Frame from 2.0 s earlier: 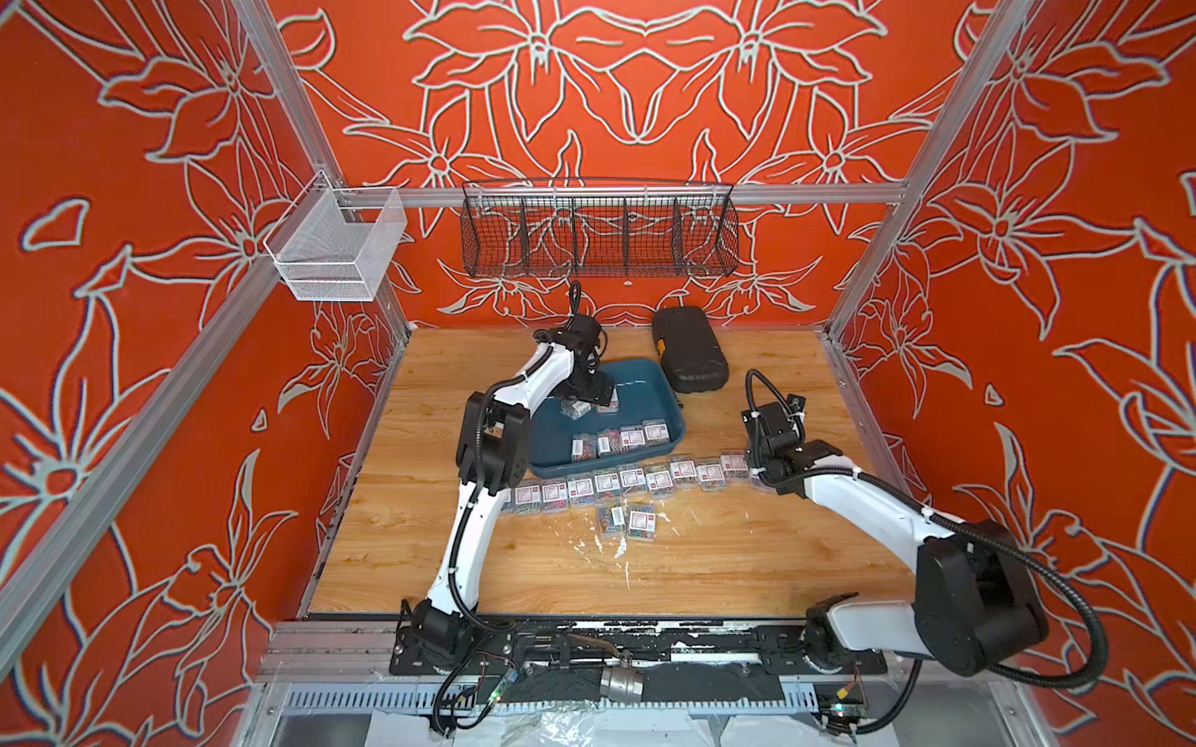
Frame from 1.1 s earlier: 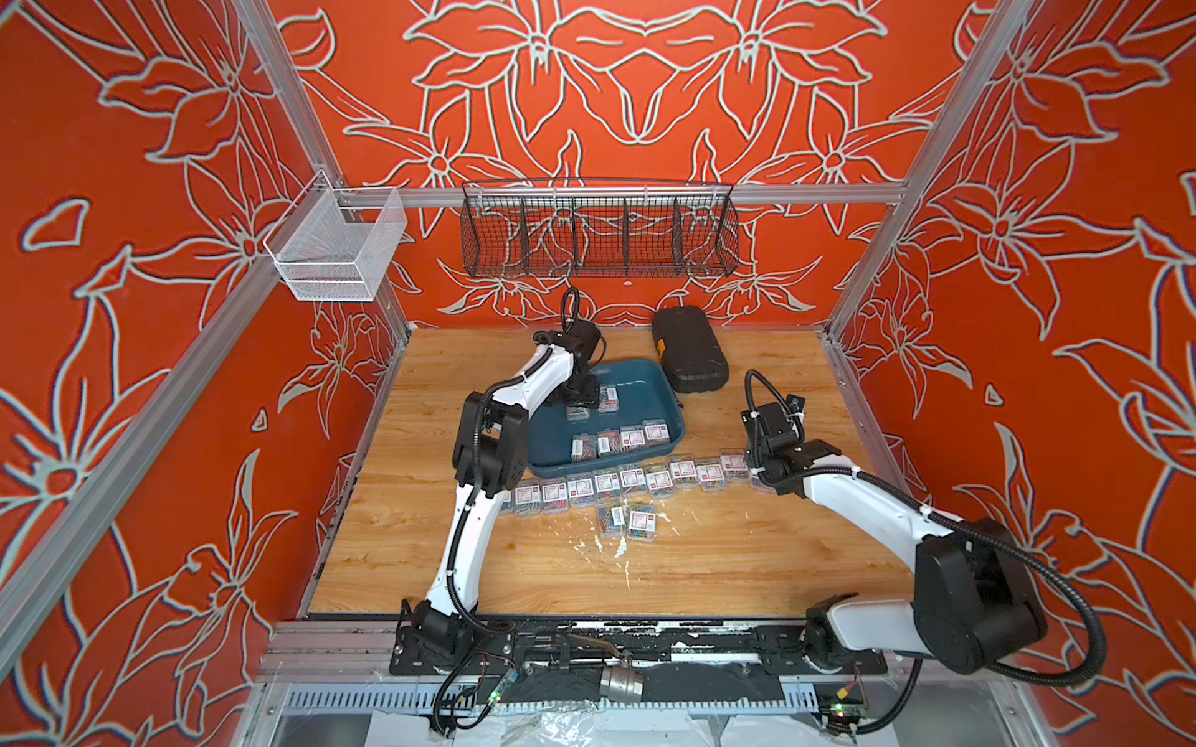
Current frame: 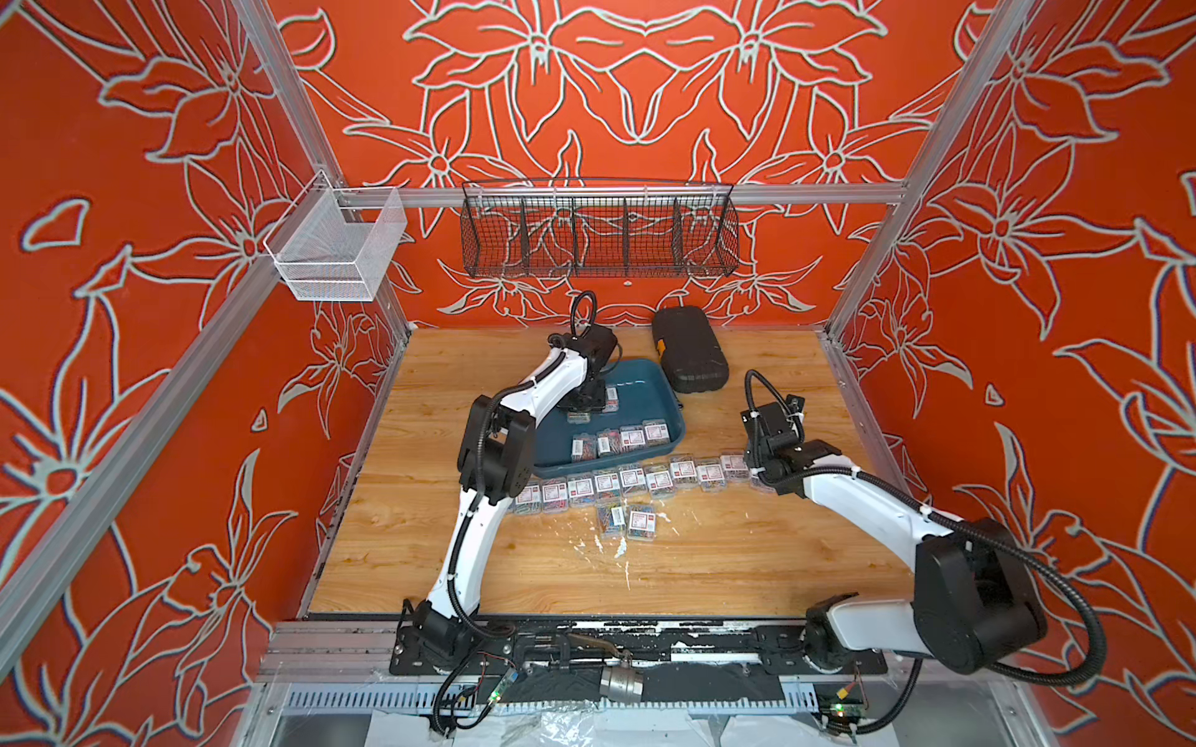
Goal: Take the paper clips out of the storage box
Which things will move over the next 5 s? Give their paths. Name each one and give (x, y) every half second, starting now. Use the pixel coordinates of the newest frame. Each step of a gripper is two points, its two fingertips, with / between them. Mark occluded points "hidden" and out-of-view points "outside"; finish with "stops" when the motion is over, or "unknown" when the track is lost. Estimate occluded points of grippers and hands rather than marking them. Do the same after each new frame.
clear paper clip box: (577, 415) (581, 437) (570, 482) (573, 523) (582, 534) (590, 535) stops
left gripper: (566, 413)/(591, 415) (568, 435)/(594, 437) (557, 482)/(583, 480) (560, 526)/(586, 521) (569, 538)/(596, 531) (575, 538)/(603, 531) (574, 538)/(605, 530) (572, 536)/(607, 527) (550, 526)/(585, 517) (523, 515)/(557, 505) (514, 508)/(548, 498)
right gripper: (751, 471)/(768, 448) (751, 471)/(768, 448) (751, 471)/(768, 448) (751, 471)/(768, 448) (751, 471)/(768, 448) (751, 471)/(768, 448) (751, 471)/(768, 448) (751, 471)/(768, 448) (746, 468)/(765, 448) (739, 464)/(760, 447) (701, 451)/(725, 436)

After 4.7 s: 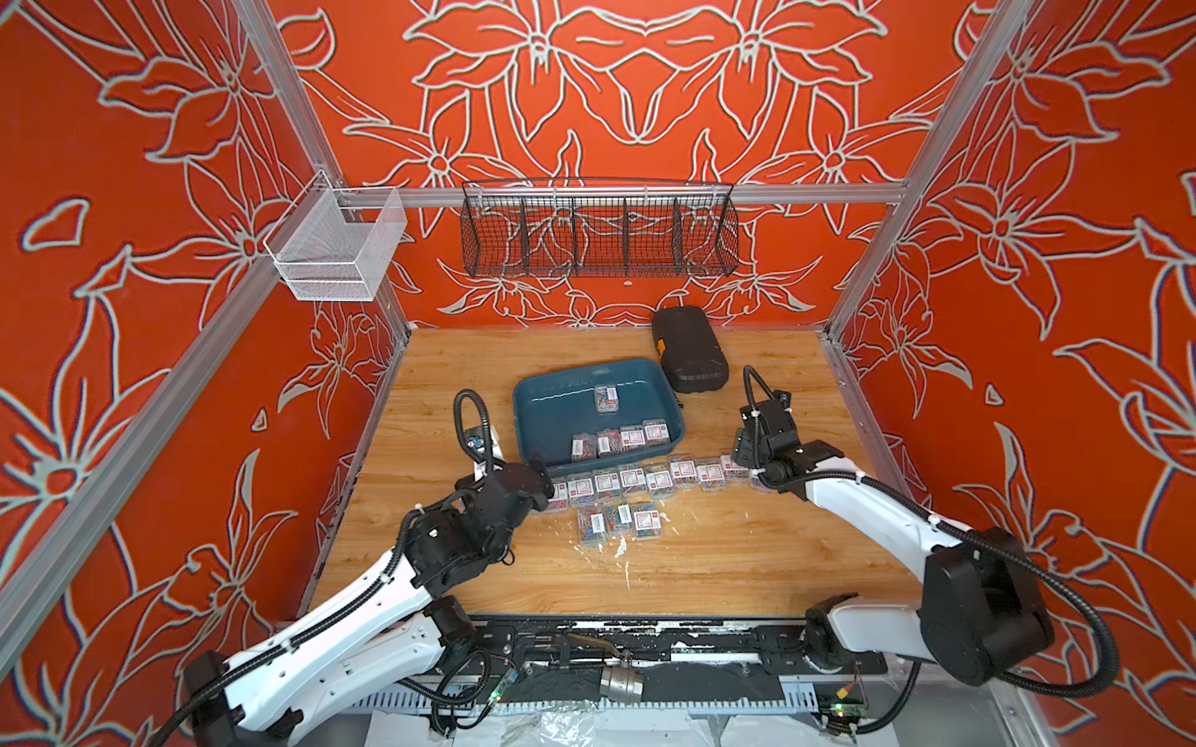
clear paper clip box: (605, 400) (605, 400) (605, 400) (605, 400) (608, 401) (613, 403) (617, 405) (628, 407) (671, 449) (687, 484) (683, 501)
left gripper: (512, 510)/(546, 500) (515, 506)/(549, 497) (518, 502)/(553, 493) (522, 499)/(557, 490) (523, 499)/(559, 489) (524, 495)/(560, 486) (526, 489)/(562, 480) (531, 476)/(567, 467) stops
right gripper: (736, 463)/(759, 446) (677, 443)/(702, 429) (618, 424)/(645, 412) (592, 413)/(620, 401) (596, 407)/(622, 398) (602, 406)/(626, 399) (606, 408)/(631, 401) (617, 409)/(641, 402) (660, 450)/(684, 444) (676, 485)/(700, 480) (672, 503)/(696, 498)

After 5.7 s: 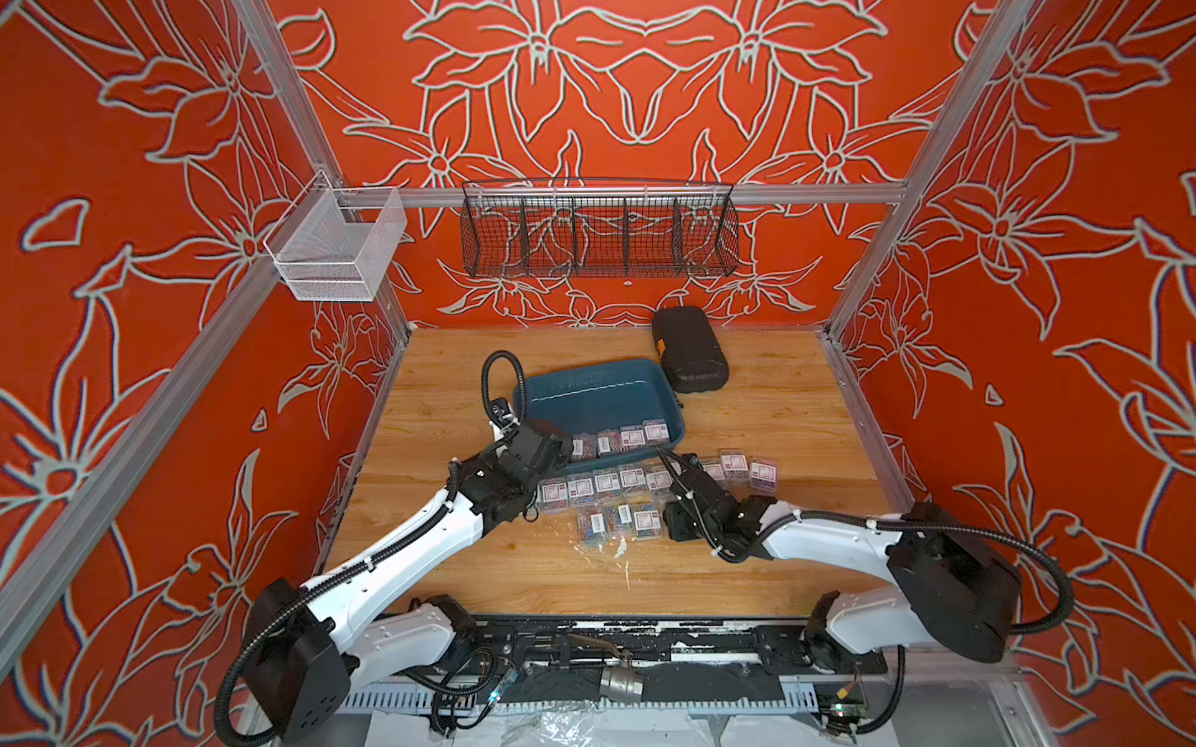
clear paper clip box: (583, 448) (583, 448) (583, 448) (583, 448) (583, 448) (583, 448) (583, 448) (583, 449) (578, 451) (561, 471) (536, 547)
left gripper: (529, 471)/(564, 463) (528, 471)/(563, 463) (529, 469)/(565, 462) (541, 464)/(576, 456) (561, 437)/(596, 430) (566, 452)/(602, 446) (568, 443)/(604, 439) (567, 450)/(599, 446) (565, 449)/(591, 447) (548, 467)/(574, 465) (523, 545)/(549, 540)
right gripper: (667, 529)/(690, 523) (663, 523)/(686, 518) (661, 515)/(687, 509) (665, 483)/(696, 479) (676, 402)/(708, 398) (701, 409)/(733, 405) (695, 400)/(727, 396) (695, 398)/(727, 394) (694, 399)/(725, 395) (685, 403)/(717, 399) (673, 411)/(705, 405)

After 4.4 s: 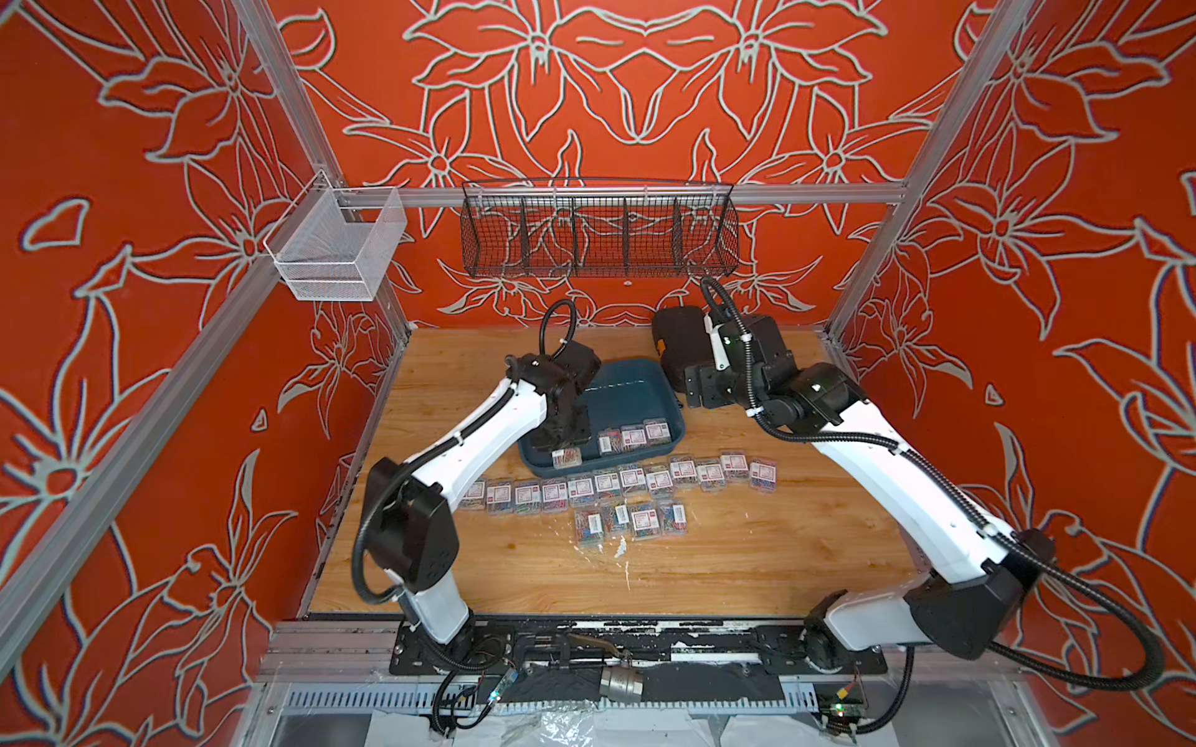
clear paper clip box: (566, 456) (541, 532) (545, 544) (557, 538) stops
left gripper: (553, 452)/(579, 450) (528, 530)/(554, 525) (532, 545)/(558, 538) (544, 540)/(571, 533) (545, 538)/(578, 528) (534, 517)/(569, 505) (520, 481)/(553, 469) (515, 459)/(547, 444) (511, 444)/(543, 427) stops
right gripper: (688, 402)/(720, 398) (675, 409)/(707, 404) (673, 411)/(705, 405) (671, 413)/(703, 406) (663, 412)/(695, 405) (642, 416)/(673, 409) (616, 426)/(646, 418) (606, 436)/(636, 429) (601, 444)/(631, 436) stops

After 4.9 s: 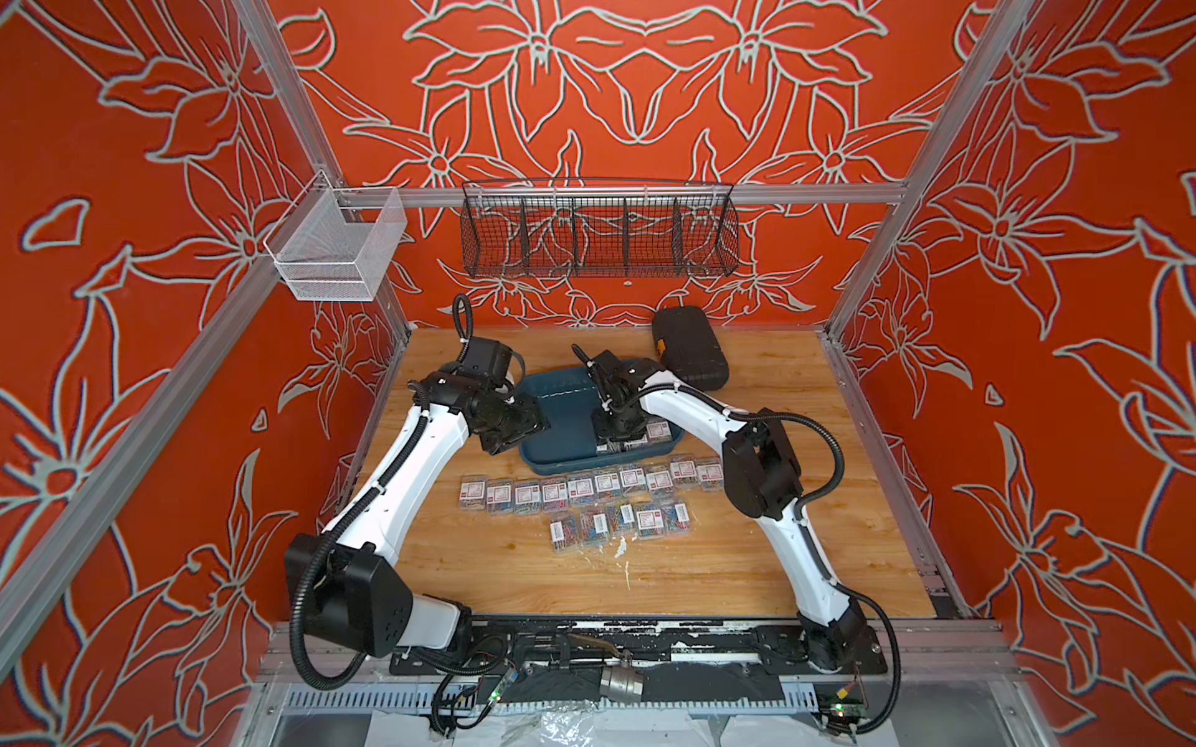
clear paper clip box: (609, 443) (610, 444) (611, 444) (611, 444) (617, 435) (672, 467) (727, 499) (718, 500) (714, 525) (705, 519) (701, 517)
left gripper: (508, 443)/(540, 424) (510, 439)/(542, 420) (512, 435)/(544, 416) (510, 431)/(542, 413) (510, 431)/(542, 413) (512, 429)/(544, 409) (514, 426)/(546, 405) (520, 428)/(551, 407) (568, 428)/(600, 411) (592, 420)/(624, 402) (604, 428)/(635, 411)
right gripper: (596, 444)/(624, 439) (597, 444)/(624, 439) (598, 444)/(624, 439) (598, 444)/(624, 439) (605, 433)/(630, 428) (660, 465)/(685, 459) (714, 497)/(740, 491) (705, 500)/(731, 495) (701, 523)/(727, 517) (691, 519)/(718, 514) (688, 517)/(716, 512)

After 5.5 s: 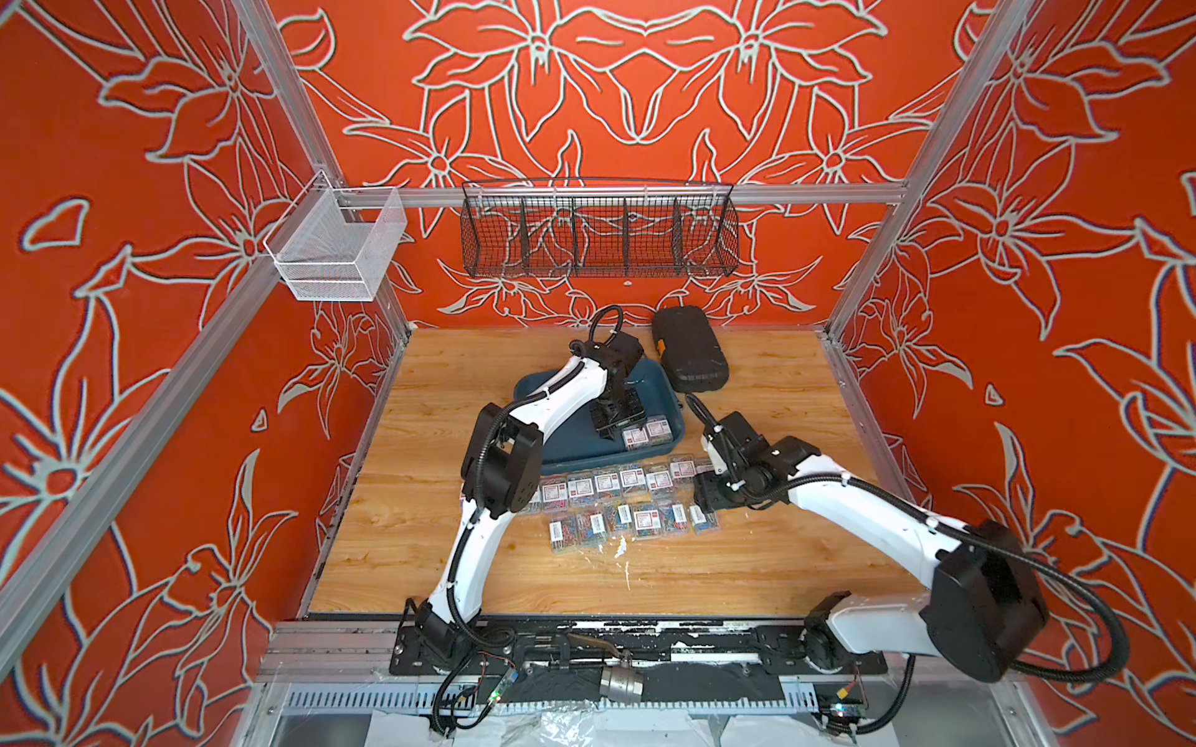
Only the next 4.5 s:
clear paper clip box: (635, 437) (635, 437) (632, 436) (628, 436) (624, 435) (613, 439) (572, 500) (549, 545) stops
left gripper: (611, 433)/(643, 420) (619, 441)/(652, 430) (616, 438)/(647, 429) (614, 436)/(642, 428) (611, 433)/(637, 428) (600, 435)/(626, 431) (559, 496)/(586, 491) (536, 544)/(563, 537) stops
right gripper: (697, 506)/(731, 500) (712, 459)/(744, 454) stops

